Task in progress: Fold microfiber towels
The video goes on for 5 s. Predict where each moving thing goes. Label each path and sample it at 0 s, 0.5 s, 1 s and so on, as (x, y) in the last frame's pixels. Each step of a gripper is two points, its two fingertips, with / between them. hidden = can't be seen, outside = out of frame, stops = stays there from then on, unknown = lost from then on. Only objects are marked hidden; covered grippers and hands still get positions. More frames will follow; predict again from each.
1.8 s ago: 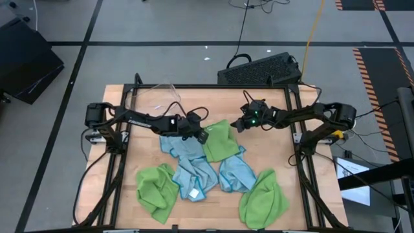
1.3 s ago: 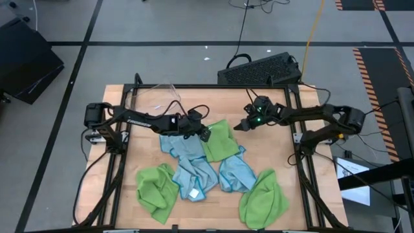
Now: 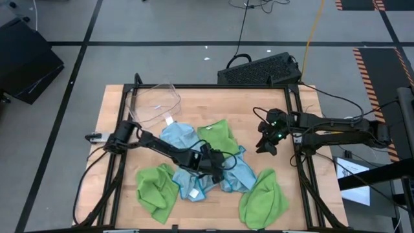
green microfiber towel: (219, 141) (219, 141) (219, 141) (219, 142) (221, 143) (224, 145) (224, 145) (226, 147) (228, 152) (230, 154) (229, 149)
robot's left gripper: (220, 156)/(224, 166) (216, 156)/(221, 165) (215, 153)/(219, 163) (217, 156)/(217, 158) (221, 156)/(222, 157) (220, 157)/(220, 158) (220, 156)/(220, 157) (221, 163)/(221, 163) (217, 151)/(217, 151) (222, 159)/(222, 159) (220, 149)/(221, 150)
robot's right gripper: (255, 152)/(256, 147) (255, 151)/(255, 146) (254, 151)/(255, 146) (251, 150)/(250, 144) (242, 158)/(239, 148) (238, 154)/(234, 143) (236, 158)/(232, 150) (240, 161)/(239, 160) (238, 153)/(238, 152) (242, 156)/(241, 156) (237, 152)/(238, 152)

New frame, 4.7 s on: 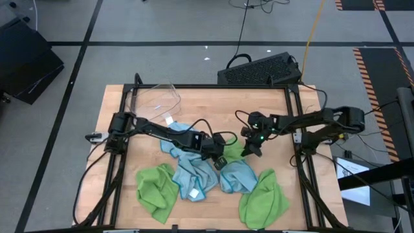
robot's left gripper: (221, 153)/(222, 154) (220, 153)/(221, 153) (222, 160)/(222, 160) (221, 148)/(222, 148) (221, 149)/(222, 149) (220, 147)/(221, 148) (219, 145)/(221, 147) (220, 143)/(224, 147) (225, 143)/(229, 151) (229, 143)/(233, 152) (230, 143)/(233, 153)
robot's right gripper: (240, 155)/(240, 155) (236, 149)/(236, 149) (244, 160)/(244, 160) (242, 157)/(242, 157) (242, 147)/(242, 143) (242, 146)/(241, 143) (235, 146)/(234, 145) (235, 142)/(235, 141) (240, 144)/(242, 141) stops

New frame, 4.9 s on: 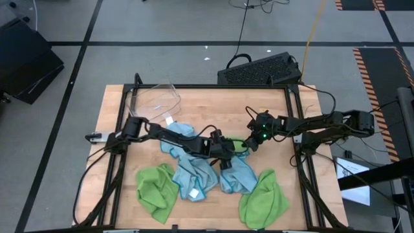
green microfiber towel: (231, 146) (230, 146) (228, 138) (206, 116) (171, 96) (161, 102) (158, 102) (158, 104) stops
robot's left gripper: (229, 143)/(232, 152) (226, 143)/(229, 153) (222, 139)/(222, 140) (198, 113)/(198, 114) (165, 97)/(165, 98) (158, 102)/(158, 102) (154, 97)/(157, 101) (157, 96)/(164, 103) (161, 97)/(164, 99) (165, 105)/(166, 106) (159, 102)/(160, 102)
robot's right gripper: (241, 145)/(243, 143) (241, 144)/(243, 142) (242, 145)/(243, 144) (246, 142)/(247, 140) (248, 142)/(249, 141) (247, 140)/(249, 139) (247, 137)/(249, 137) stops

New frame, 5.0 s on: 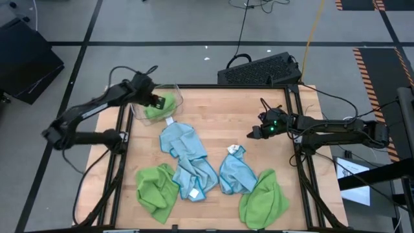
green microfiber towel: (157, 191) (157, 191) (157, 191) (157, 191) (157, 191) (157, 191) (158, 189) (165, 183) (178, 174) (187, 161) (192, 150)
robot's left gripper: (159, 102)/(160, 102) (164, 132)/(165, 133) (171, 165)/(173, 167) (163, 168)/(172, 174) (168, 167)/(175, 169) (172, 168)/(175, 169) (177, 168)/(177, 168) (176, 159)/(176, 159) (188, 157)/(188, 157) (197, 146)/(197, 146) (199, 123)/(200, 123)
robot's right gripper: (246, 136)/(249, 136) (247, 141)/(249, 140) (254, 152)/(255, 150) (260, 158)/(260, 156) (259, 158)/(260, 156) (258, 157)/(259, 155) (258, 157)/(259, 155) (245, 143)/(243, 140) (233, 134)/(231, 131) (223, 144)/(220, 140) (221, 162)/(218, 154)

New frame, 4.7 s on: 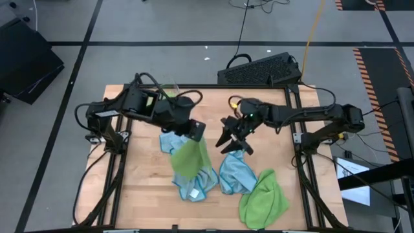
green microfiber towel: (191, 155) (193, 148) (201, 133) (202, 130) (203, 128) stops
robot's left gripper: (200, 131)/(200, 131) (199, 120)/(199, 120) (207, 106)/(207, 106) (208, 104)/(208, 104) (208, 106)/(208, 106) (208, 109)/(208, 109) (207, 103)/(207, 103) stops
robot's right gripper: (221, 153)/(217, 147) (222, 165)/(220, 157) (213, 156)/(213, 146) (214, 134)/(219, 126) (217, 138)/(220, 130) (217, 133)/(221, 125) (215, 137)/(218, 129) (214, 144)/(216, 137) (202, 147)/(204, 141) (201, 142)/(202, 136) (202, 136)/(203, 131)

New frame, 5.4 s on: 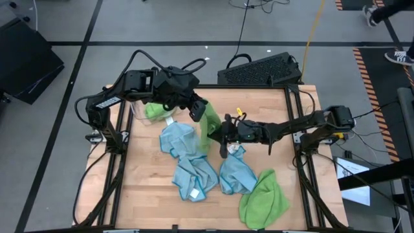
green microfiber towel: (208, 125) (210, 122) (212, 121) (211, 120) (213, 121) (214, 121) (213, 121) (213, 121) (214, 121) (220, 118) (225, 115)
robot's left gripper: (207, 101)/(207, 101) (207, 99)/(207, 99) (211, 97)/(211, 98) (212, 96)/(212, 96) (215, 98)/(215, 98) (216, 97)/(216, 98) (216, 96)/(216, 97) (216, 96)/(216, 97) (216, 97)/(216, 97) (215, 97)/(216, 97) (214, 103)/(214, 103)
robot's right gripper: (207, 135)/(207, 135) (219, 137)/(219, 137) (230, 131)/(230, 131) (240, 131)/(240, 131) (232, 136)/(231, 134) (221, 143)/(222, 135) (219, 141)/(222, 133) (219, 138)/(220, 133) (218, 138)/(220, 134) (218, 135)/(218, 134) (233, 121)/(233, 121)

